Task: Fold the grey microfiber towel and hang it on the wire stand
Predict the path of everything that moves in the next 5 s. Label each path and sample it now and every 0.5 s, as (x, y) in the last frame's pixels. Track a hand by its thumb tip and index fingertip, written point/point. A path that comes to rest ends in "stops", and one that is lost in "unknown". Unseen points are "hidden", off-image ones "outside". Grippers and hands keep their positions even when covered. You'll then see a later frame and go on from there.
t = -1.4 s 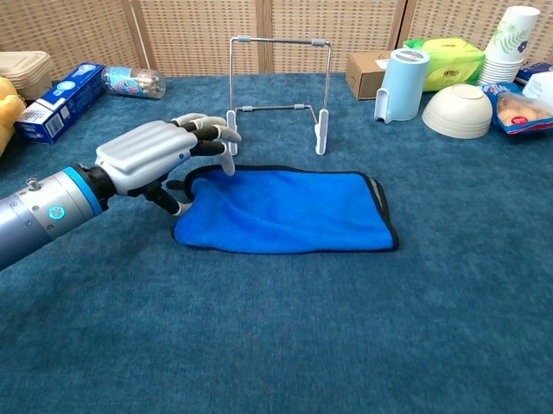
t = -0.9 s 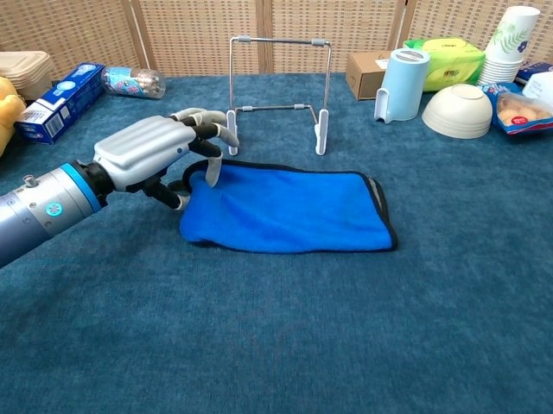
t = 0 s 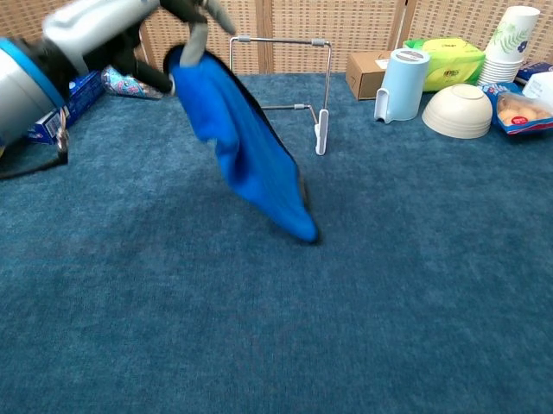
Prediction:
blue microfiber towel: (248, 144) (245, 34) (244, 10) (275, 13) (273, 34) (270, 47) (269, 58) (271, 71) stops
five-fingered robot hand: (180, 89)/(187, 66) outside outside outside outside outside outside (274, 16)/(285, 0) outside outside outside

